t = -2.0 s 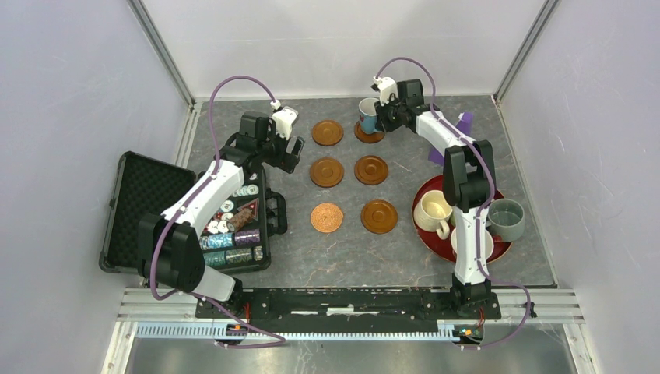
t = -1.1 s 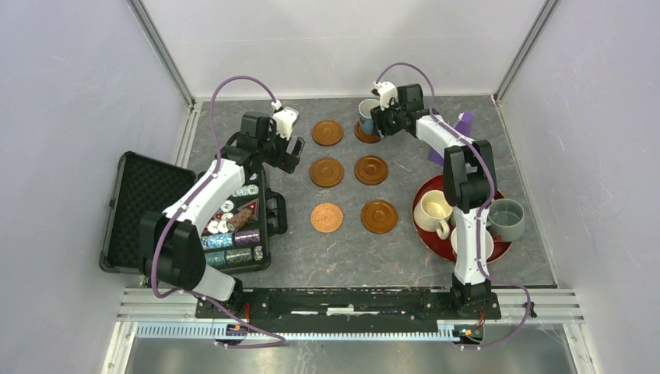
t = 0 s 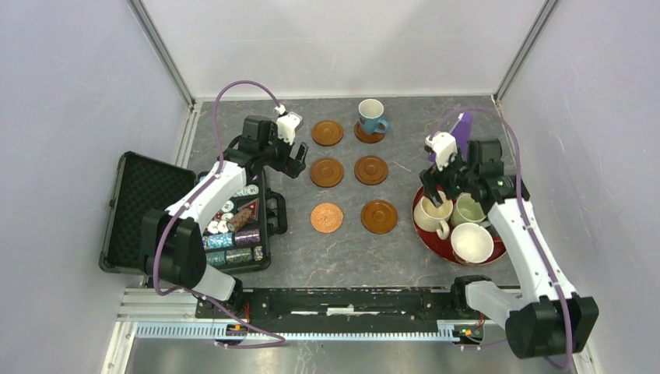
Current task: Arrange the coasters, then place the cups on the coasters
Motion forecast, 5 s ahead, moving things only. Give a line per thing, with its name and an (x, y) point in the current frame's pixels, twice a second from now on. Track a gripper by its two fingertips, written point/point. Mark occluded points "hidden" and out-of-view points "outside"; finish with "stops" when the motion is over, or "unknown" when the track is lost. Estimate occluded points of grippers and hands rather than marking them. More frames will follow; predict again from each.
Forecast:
cream mug: (433, 213) (433, 213) (432, 211) (431, 209) (431, 209) (431, 209) (431, 209) (430, 208) (427, 202) (408, 179) (354, 132)
robot's right gripper: (424, 192)/(443, 175) (436, 216)/(449, 205) (439, 223)/(449, 213) (441, 216)/(451, 207) (440, 217)/(451, 207) (442, 231)/(450, 222) (440, 232)/(450, 223) (443, 228)/(448, 223) (446, 224)/(449, 221) (429, 197)/(431, 195) (375, 150)/(377, 147)

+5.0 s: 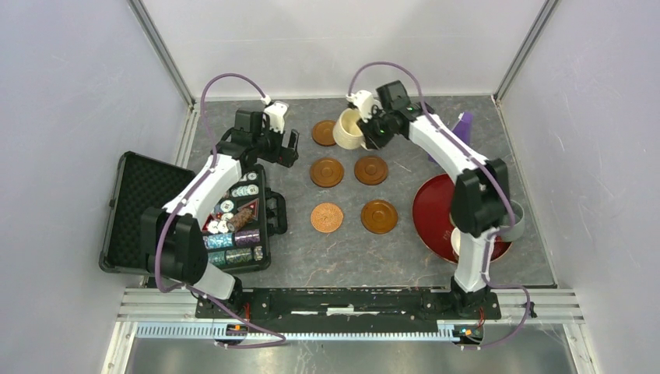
cream mug: (351, 129) (329, 124) stops
robot's left gripper: (272, 146)/(297, 155) (264, 144)/(290, 153) (264, 144)/(289, 152) (264, 145)/(289, 153) (263, 145)/(289, 153) (263, 145)/(289, 153) (263, 145)/(289, 153) (263, 145)/(289, 153) (264, 145)/(289, 153) (276, 156)/(298, 168) (289, 159)/(310, 174)
robot's right gripper: (367, 144)/(370, 141) (346, 137)/(348, 134) (346, 137)/(349, 134) (345, 139)/(347, 136) (344, 138)/(347, 136) (340, 133)/(344, 129) (340, 133)/(343, 130) (338, 134)/(342, 130) (332, 137)/(347, 120) (416, 131)/(434, 110) (482, 178)/(499, 163)

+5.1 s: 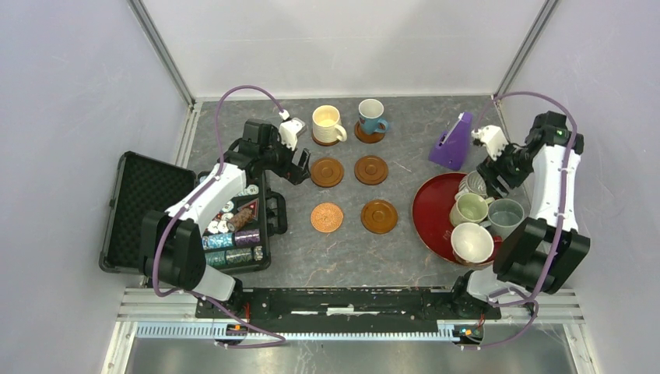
gray ribbed cup: (475, 186) (475, 186) (473, 186) (464, 186) (444, 190) (442, 191) stops
purple metronome: (452, 143) (452, 143) (452, 143) (450, 142) (436, 139) (434, 139) stops
robot's right gripper: (487, 192)/(501, 175) (492, 187)/(509, 178) (484, 187)/(502, 184) (465, 182)/(482, 177) (435, 182)/(448, 173) (437, 181)/(449, 167) (440, 209)/(449, 201) (440, 210)/(450, 203) (440, 208)/(452, 200) (441, 209)/(451, 203) (443, 215)/(449, 212)

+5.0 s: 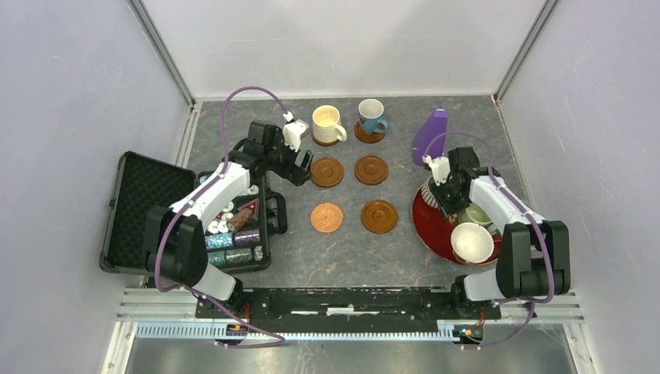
gray ribbed cup: (437, 193) (435, 193) (422, 182) (385, 162) (343, 157) (324, 163) stops
robot's left gripper: (291, 161)/(311, 176) (291, 162)/(312, 176) (291, 162)/(312, 176) (288, 159)/(310, 171) (265, 153)/(290, 161) (263, 155)/(288, 163) (263, 156)/(287, 164) (263, 158)/(287, 165) (263, 158)/(287, 166) (264, 159)/(288, 166) (271, 160)/(294, 169)
robot's right gripper: (443, 215)/(449, 212) (444, 215)/(449, 214) (437, 205)/(441, 203) (402, 176)/(405, 173) (351, 174)/(353, 171) (341, 178)/(344, 175) (339, 180)/(342, 177) (341, 182)/(344, 179) (338, 183)/(342, 178) (335, 187)/(344, 174) (382, 158)/(399, 137)

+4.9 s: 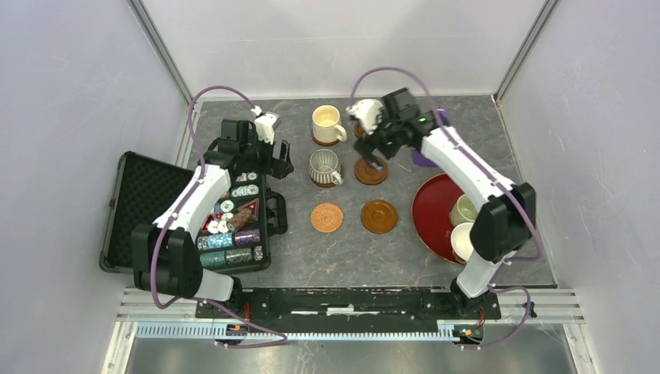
light green mug: (468, 210) (468, 210) (468, 210) (468, 210) (465, 208) (455, 202) (453, 199) (447, 197) (440, 193) (418, 180) (384, 161)
robot's left gripper: (270, 159)/(293, 168) (283, 160)/(304, 171) (287, 162)/(308, 174) (287, 162)/(308, 173) (286, 161)/(307, 172) (285, 161)/(306, 172) (285, 161)/(306, 172) (284, 161)/(306, 172) (284, 161)/(305, 173) (284, 160)/(305, 172) (279, 158)/(302, 170)
robot's right gripper: (369, 164)/(384, 142) (475, 163)/(495, 144) (491, 195)/(499, 172) (488, 217)/(491, 193) (480, 221)/(484, 196) (459, 206)/(467, 183) (470, 206)/(473, 181) (466, 209)/(467, 191) (461, 203)/(461, 202) (435, 182)/(436, 179) (398, 177)/(400, 175)

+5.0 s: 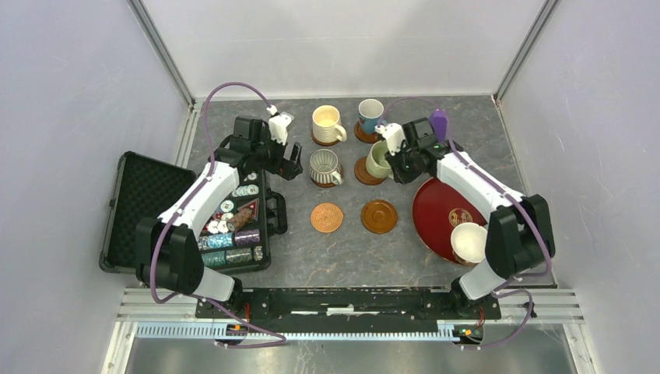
robot's right gripper: (396, 178)/(399, 176) (386, 172)/(388, 170) (384, 175)/(386, 173) (384, 179)/(387, 177) (379, 182)/(391, 173) (412, 163)/(430, 141) (470, 212)/(473, 189) (485, 220)/(481, 206) (490, 226)/(485, 214) (489, 231)/(484, 219) (490, 231)/(486, 221)

